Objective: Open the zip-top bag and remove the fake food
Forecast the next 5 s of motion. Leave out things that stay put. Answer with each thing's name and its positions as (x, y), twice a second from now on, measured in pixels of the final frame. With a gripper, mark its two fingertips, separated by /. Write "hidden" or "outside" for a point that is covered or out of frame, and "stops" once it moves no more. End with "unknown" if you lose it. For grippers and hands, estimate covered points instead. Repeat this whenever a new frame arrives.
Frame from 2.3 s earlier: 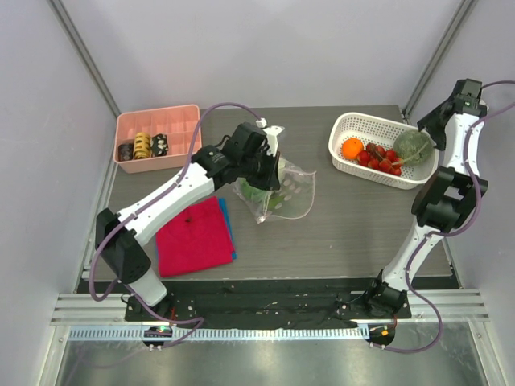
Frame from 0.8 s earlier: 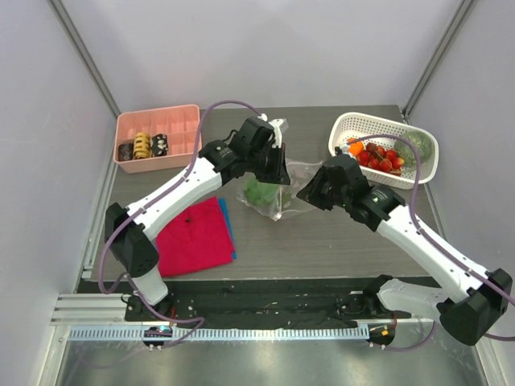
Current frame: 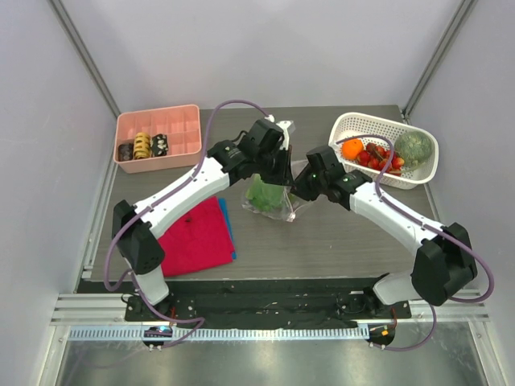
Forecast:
clear zip-top bag: (277, 191) (274, 192) (274, 186) (274, 182) (274, 178) (274, 176) (286, 175) (293, 178) (296, 178) (299, 176) (306, 181)
green fake lettuce: (266, 188) (264, 185) (264, 183) (264, 179) (263, 179) (262, 179) (272, 179) (277, 183) (280, 181) (281, 177) (291, 186)
robot's left gripper: (295, 184)/(295, 184) (290, 183)/(299, 184) (248, 163)/(250, 162) (254, 165)/(255, 164) (255, 168)/(257, 168) (256, 172)/(257, 172) (238, 179)/(250, 174) (245, 196)/(255, 188) (248, 200)/(259, 193) (254, 198)/(254, 198) (244, 191)/(245, 190)
robot's right gripper: (288, 188)/(291, 191) (283, 183)/(287, 187) (281, 180)/(287, 184) (277, 183)/(288, 190) (269, 174)/(282, 182) (269, 171)/(272, 173) (281, 170)/(281, 170) (285, 176)/(285, 176) (293, 170)/(293, 170) (292, 169)/(292, 169) (301, 175)/(301, 175)

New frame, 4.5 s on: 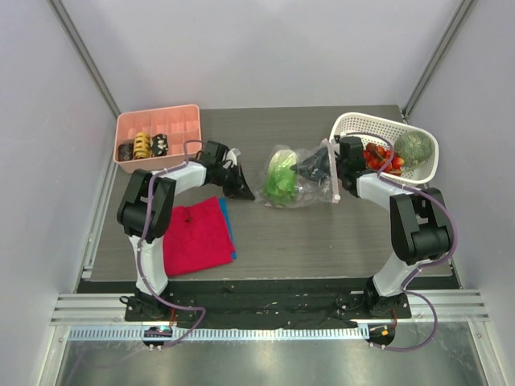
clear zip-top bag: (299, 176) (306, 181) (307, 169) (306, 164) (296, 168) (314, 170) (317, 176) (300, 181) (291, 182) (291, 188) (295, 195)
green fake lettuce: (281, 177) (291, 186) (289, 171) (287, 165) (287, 168) (309, 173) (314, 178) (299, 184) (291, 186) (292, 191) (296, 198)
robot's left gripper: (254, 198)/(254, 198) (244, 191)/(245, 190) (251, 198)/(266, 192) (268, 183)/(269, 182) (255, 186)/(255, 186) (243, 186)/(243, 186) (232, 192)/(235, 190) (257, 171)/(264, 167) (268, 174)/(267, 169) (249, 161)/(249, 161) (240, 173)/(248, 164)
robot's right gripper: (292, 169)/(292, 169) (301, 175)/(301, 175) (301, 160)/(301, 160) (299, 156)/(299, 156) (305, 162)/(305, 162) (314, 173)/(315, 174) (327, 168)/(327, 168) (307, 174)/(307, 174) (297, 172)/(297, 172) (300, 178)/(300, 178) (305, 187)/(305, 187)

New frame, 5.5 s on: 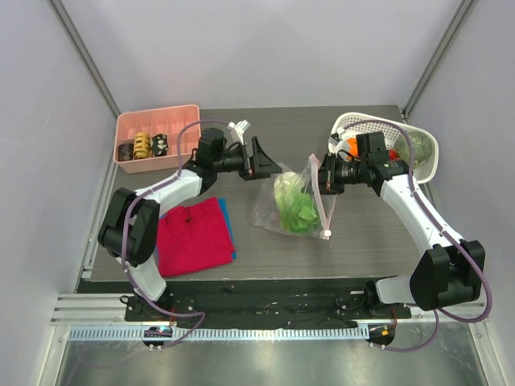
clear zip-top bag: (295, 199) (294, 202) (295, 204) (299, 205) (298, 205) (294, 202) (292, 200) (280, 195) (274, 197) (271, 196) (263, 188)
green fake lettuce: (295, 203) (294, 206) (295, 207) (302, 206) (303, 205) (297, 202) (294, 200) (301, 195) (330, 190) (358, 177) (374, 140)
small green leaf piece: hidden hidden hidden (278, 234) (276, 234) (272, 230) (268, 223) (254, 218) (250, 223) (246, 221) (238, 208)
robot's left gripper: (270, 174)/(280, 169) (271, 179)/(283, 173) (283, 174)/(283, 174) (254, 173)/(254, 173) (241, 181)/(255, 170) (265, 183)/(269, 170) (270, 179)/(270, 178) (249, 171)/(249, 171) (231, 182)/(231, 182) (228, 181)/(228, 181) (226, 162)/(226, 162)
robot's right gripper: (303, 191)/(303, 191) (301, 193)/(301, 193) (300, 195)/(300, 195) (308, 197)/(309, 197) (315, 197)/(315, 197) (304, 193)/(304, 193) (303, 192)/(303, 192) (310, 192)/(310, 192) (342, 193)/(342, 193) (362, 165)/(362, 165) (383, 129)/(383, 129)

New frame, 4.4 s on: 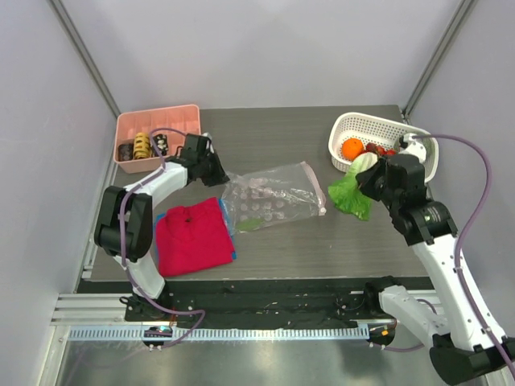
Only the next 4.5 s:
clear zip-top bag: (273, 198) (265, 190) (264, 188) (266, 189) (266, 190) (266, 190) (268, 190) (269, 177) stops
green fake lettuce: (354, 187) (370, 150) (383, 130) (386, 130) (381, 135) (380, 134) stops
small green leaf piece: (248, 224) (240, 212) (240, 210) (244, 214) (245, 215) (245, 215) (247, 215) (243, 192) hidden (242, 188)
robot's left gripper: (229, 181)/(229, 181) (227, 169)/(227, 169) (218, 164)/(228, 162) (215, 158)/(233, 156) (237, 166)/(254, 167) (243, 177)/(258, 179) (243, 191)/(257, 193) (243, 161)/(262, 164) (249, 186)/(274, 191) (242, 184)/(262, 184)
robot's right gripper: (360, 176)/(360, 177) (377, 139)/(378, 139) (403, 118)/(403, 118) (393, 126)/(394, 126) (379, 127)/(390, 135) (380, 138)/(397, 148) (331, 176)/(351, 181) (322, 189)/(346, 198) (319, 189)/(342, 199) (319, 183)/(340, 195)

